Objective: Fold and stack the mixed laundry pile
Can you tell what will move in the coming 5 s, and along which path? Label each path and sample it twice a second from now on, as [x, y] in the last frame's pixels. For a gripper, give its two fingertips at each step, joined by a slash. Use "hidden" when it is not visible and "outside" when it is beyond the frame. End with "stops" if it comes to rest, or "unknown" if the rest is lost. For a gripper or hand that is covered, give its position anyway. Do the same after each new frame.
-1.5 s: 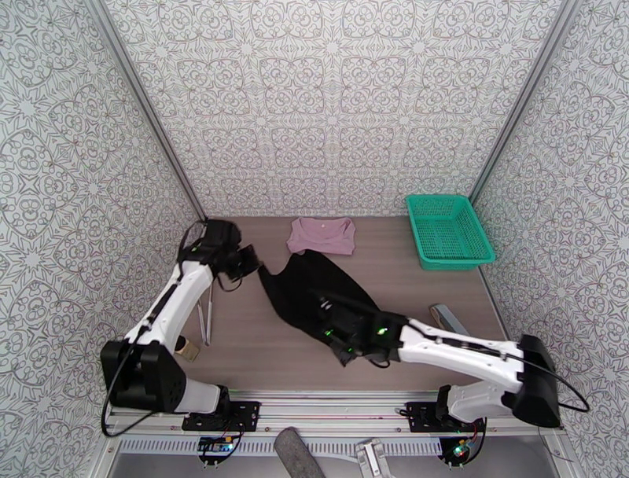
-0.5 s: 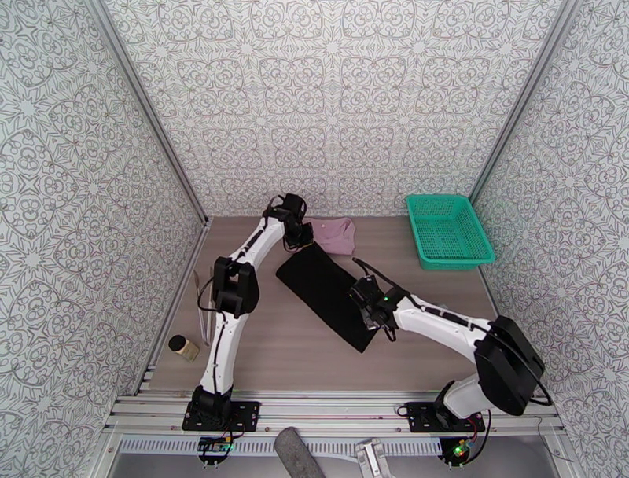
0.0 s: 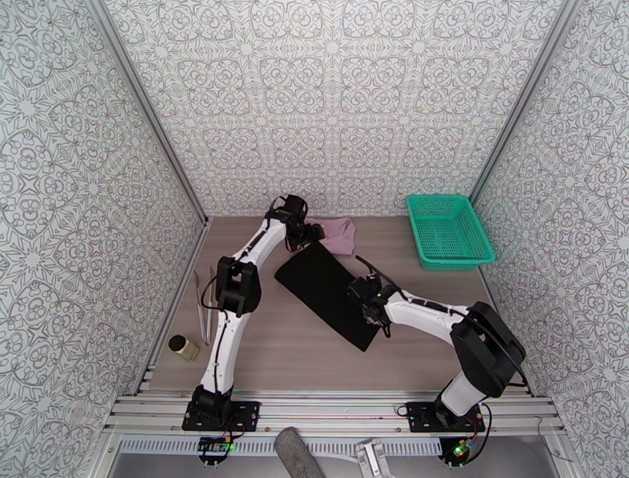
black garment: [328, 294] [328, 294] [328, 294] [329, 294] [333, 294] [344, 292] [352, 292] [352, 290] [349, 287] [343, 284] [341, 285]
left gripper: [320, 240]/[301, 248] [318, 249]/[299, 259] [316, 258]/[297, 270] [316, 263]/[297, 275] [315, 272]/[293, 285] [330, 289]/[308, 297] [351, 301]/[331, 306] [362, 301]/[342, 307] [362, 294]/[343, 301] [322, 276]/[308, 286] [330, 286]/[315, 293]
right gripper: [371, 323]/[375, 325] [365, 323]/[375, 331] [360, 323]/[375, 338] [358, 323]/[372, 336] [366, 321]/[373, 326] [381, 310]/[385, 311] [391, 301]/[395, 301] [387, 290]/[391, 290] [380, 275]/[384, 276] [376, 268]/[380, 268] [371, 267]/[375, 269]

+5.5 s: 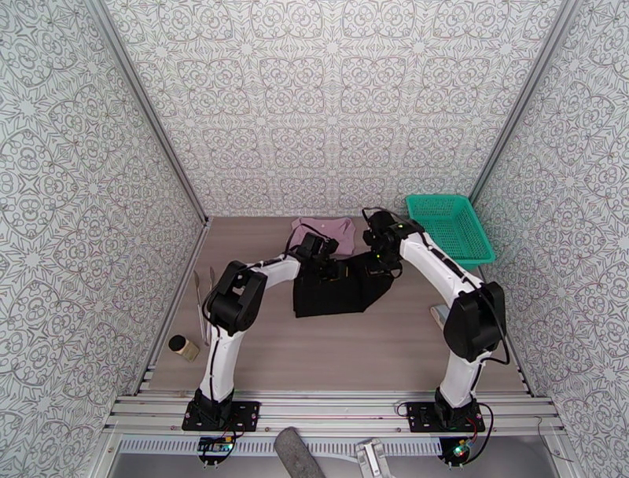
black garment: [340, 285] [339, 286] [347, 287] [356, 286] [355, 284] [348, 285] [342, 287] stops
left gripper: [347, 271]/[332, 279] [349, 263]/[334, 271] [343, 257]/[330, 266] [336, 269]/[325, 278] [337, 290]/[327, 299] [337, 291]/[328, 299] [328, 291]/[321, 297] [317, 280]/[311, 285] [320, 302]/[314, 309] [323, 319]/[317, 328] [328, 321]/[323, 329]
right gripper: [371, 270]/[375, 272] [370, 273]/[374, 276] [381, 276]/[385, 278] [390, 274]/[394, 275] [374, 269]/[378, 270] [347, 273]/[355, 275] [330, 271]/[345, 275] [335, 265]/[347, 270] [340, 263]/[354, 268] [345, 263]/[361, 267] [350, 270]/[367, 278]

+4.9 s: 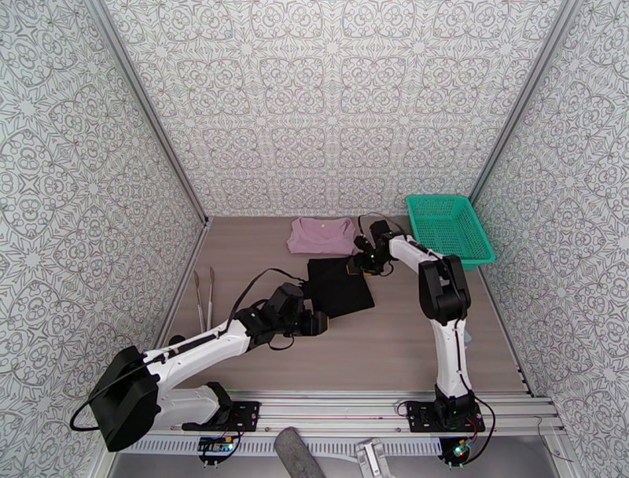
black garment: [340, 288] [339, 293] [341, 297] [339, 300] [342, 293] [344, 284] [342, 282] [341, 282] [340, 281] [340, 281] [334, 262]
left gripper: [327, 320]/[321, 328] [333, 326]/[330, 333] [335, 331]/[326, 341] [339, 324]/[312, 341] [337, 298]/[313, 316] [330, 274]/[306, 289] [328, 276]/[301, 289] [328, 283]/[301, 294] [333, 281]/[307, 292] [327, 284]/[323, 287] [321, 265]/[318, 268]
right gripper: [348, 268]/[368, 274] [358, 282]/[366, 290] [361, 295]/[367, 303] [355, 289]/[370, 302] [352, 279]/[374, 289] [347, 277]/[369, 281] [350, 278]/[372, 282] [351, 280]/[370, 285] [357, 281]/[362, 284] [356, 281]/[360, 284] [350, 263]/[353, 266]

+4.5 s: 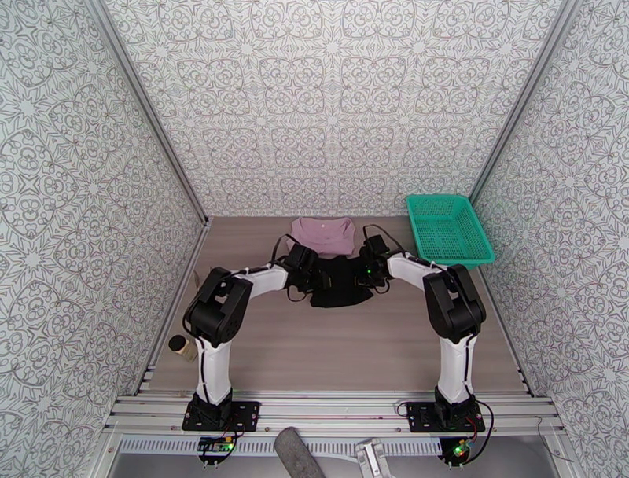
black garment: [340, 281] [334, 261] [327, 240] [321, 222] [320, 227] [319, 232] stops
left gripper: [327, 284]/[323, 287] [321, 263]/[318, 266] [315, 243]/[312, 246] [309, 223]/[306, 227] [311, 223]/[300, 231] [313, 220]/[295, 232] [289, 205]/[271, 209] [249, 261]/[212, 264] [243, 279]/[205, 284] [246, 271]/[209, 274] [248, 272]/[210, 275]
right gripper: [356, 281]/[360, 284] [349, 262]/[353, 264] [343, 242]/[346, 245] [337, 224]/[340, 227] [335, 227]/[347, 233] [335, 230]/[356, 239] [365, 244]/[391, 248] [390, 280]/[424, 281] [403, 276]/[442, 276] [410, 270]/[449, 274] [410, 271]/[448, 274]

